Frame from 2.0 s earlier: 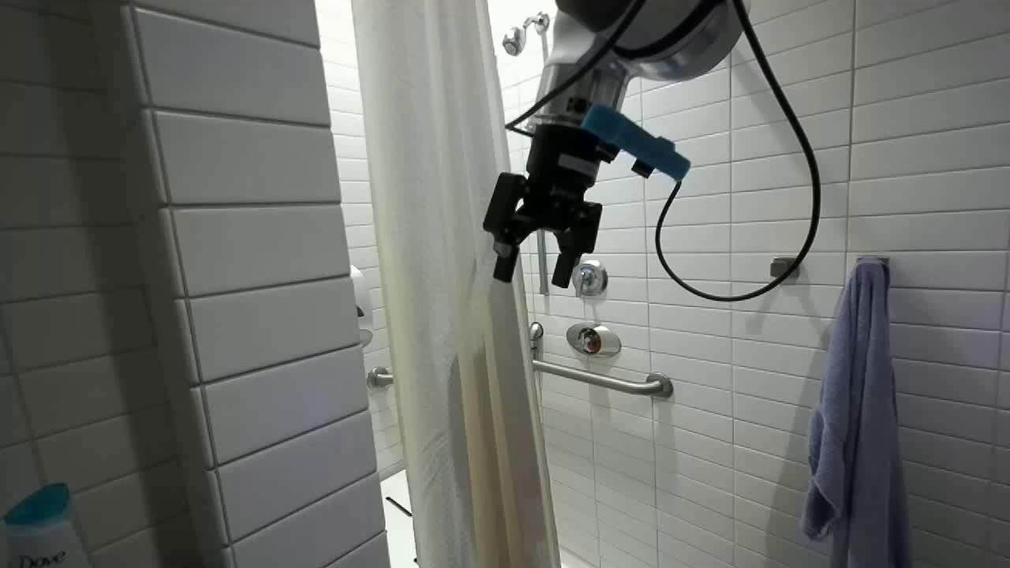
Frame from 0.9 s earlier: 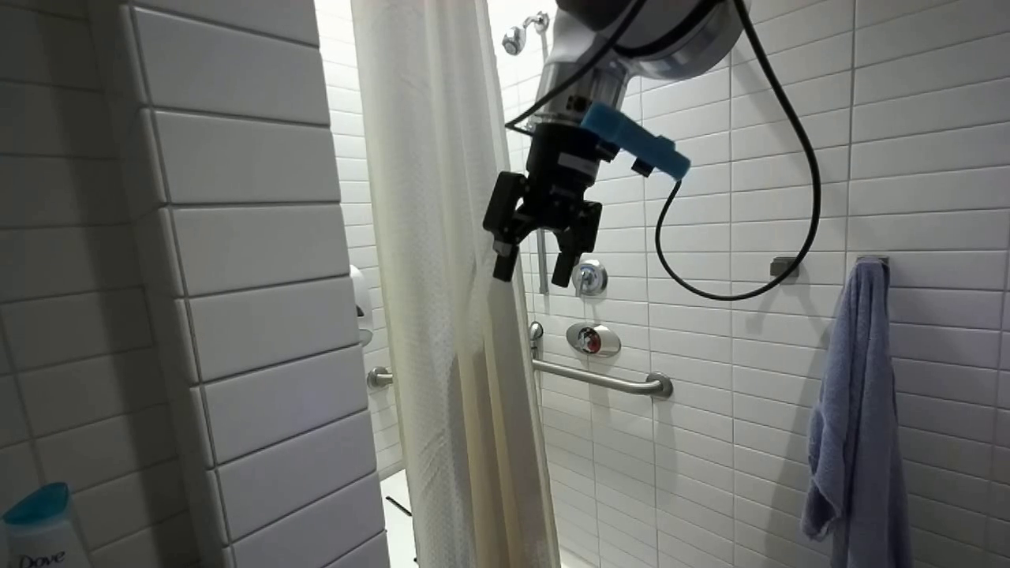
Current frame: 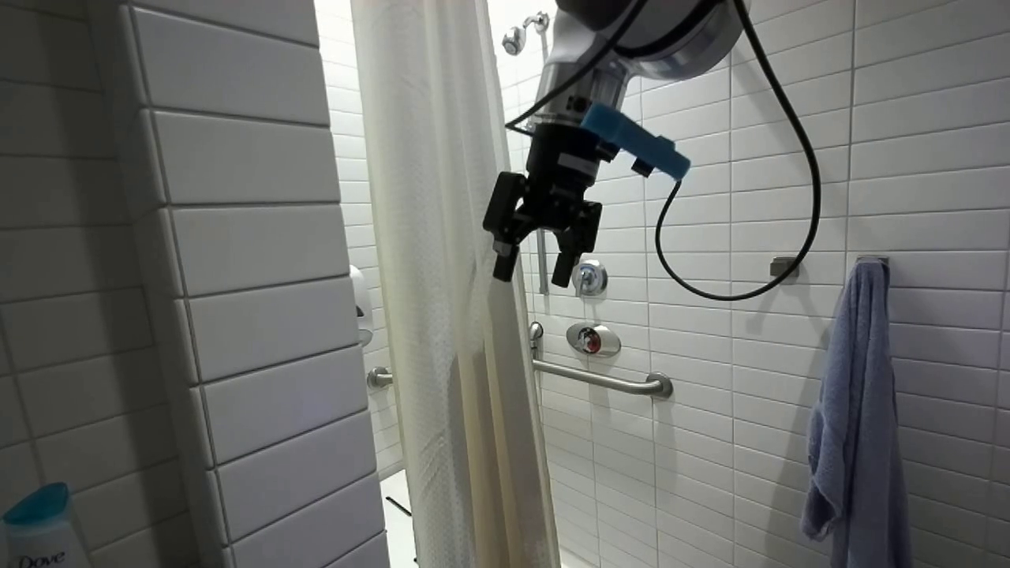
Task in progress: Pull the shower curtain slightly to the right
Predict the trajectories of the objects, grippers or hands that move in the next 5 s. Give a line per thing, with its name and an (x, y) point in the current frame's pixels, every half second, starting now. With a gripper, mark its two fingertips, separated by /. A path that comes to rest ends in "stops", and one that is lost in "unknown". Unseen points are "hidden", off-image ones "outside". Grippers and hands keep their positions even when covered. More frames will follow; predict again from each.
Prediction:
gripper: (557, 289)/(505, 284) (557, 289)/(505, 284) (557, 289)/(505, 284) (557, 289)/(505, 284) (557, 289)/(505, 284) (555, 287)/(503, 282) (523, 266)/(481, 265) (490, 257)/(455, 257) (480, 252)/(449, 253) (471, 244)/(445, 247) (467, 245)/(442, 249)

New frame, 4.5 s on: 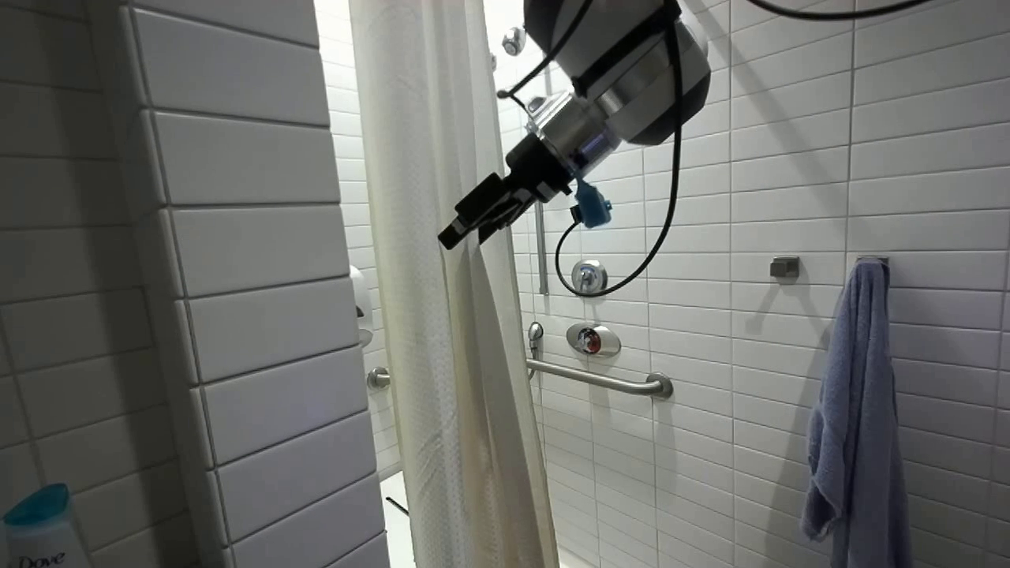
white shower curtain: (450, 279) (448, 279) (447, 279) (446, 279) (445, 279) (446, 279) (449, 280) (457, 282) (502, 272) (535, 279) (511, 276)
gripper: (470, 243)/(444, 246) (467, 246)/(442, 250) (456, 258)/(443, 260) (452, 260)/(451, 260) (463, 257)/(462, 257) (469, 254)/(468, 254) (478, 249)/(477, 249) (485, 246)/(483, 245) (576, 210)/(574, 210) (602, 200)/(589, 194) (606, 203)/(576, 188)

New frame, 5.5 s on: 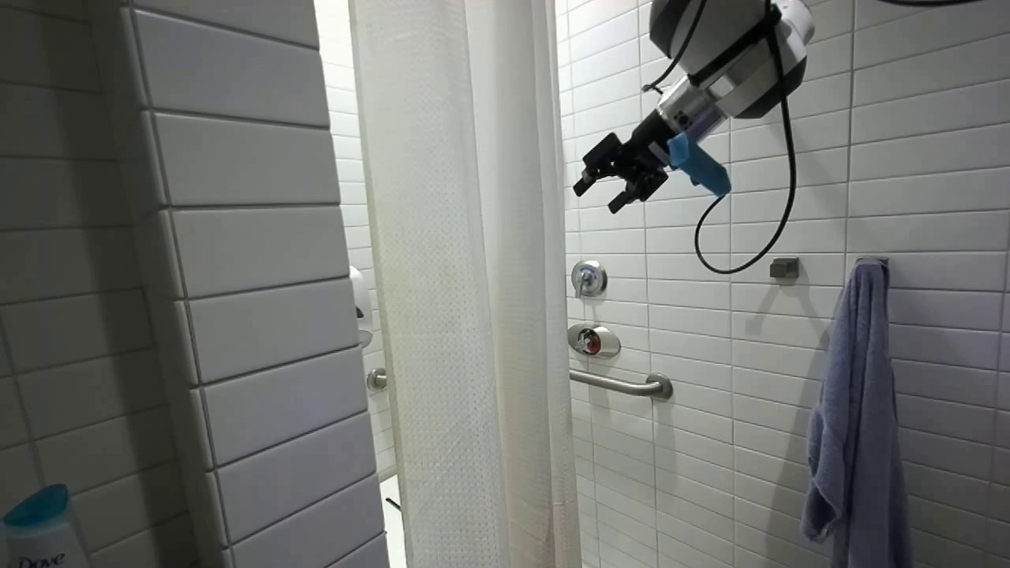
white shower curtain: (473, 279) (487, 279) stops
gripper: (608, 211)/(576, 196) (609, 214)/(584, 195) (616, 210)/(596, 187) (621, 212)/(601, 189) (621, 212)/(601, 189) (621, 212)/(601, 189) (620, 214)/(601, 191) (621, 219)/(610, 196) (628, 219)/(626, 196) (627, 216)/(634, 200) (619, 213)/(626, 203)

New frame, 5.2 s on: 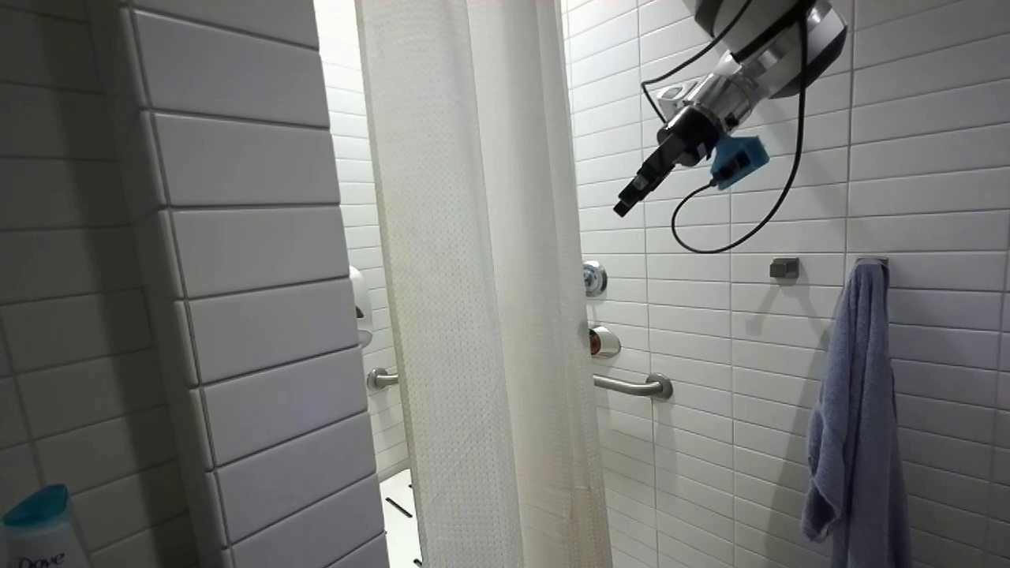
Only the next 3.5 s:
gripper: (616, 216)/(622, 205) (609, 210)/(616, 201) (610, 210)/(616, 201) (601, 199)/(614, 201) (589, 192)/(608, 209) (582, 191)/(598, 205) (584, 195)/(597, 201) (586, 198)/(595, 197)

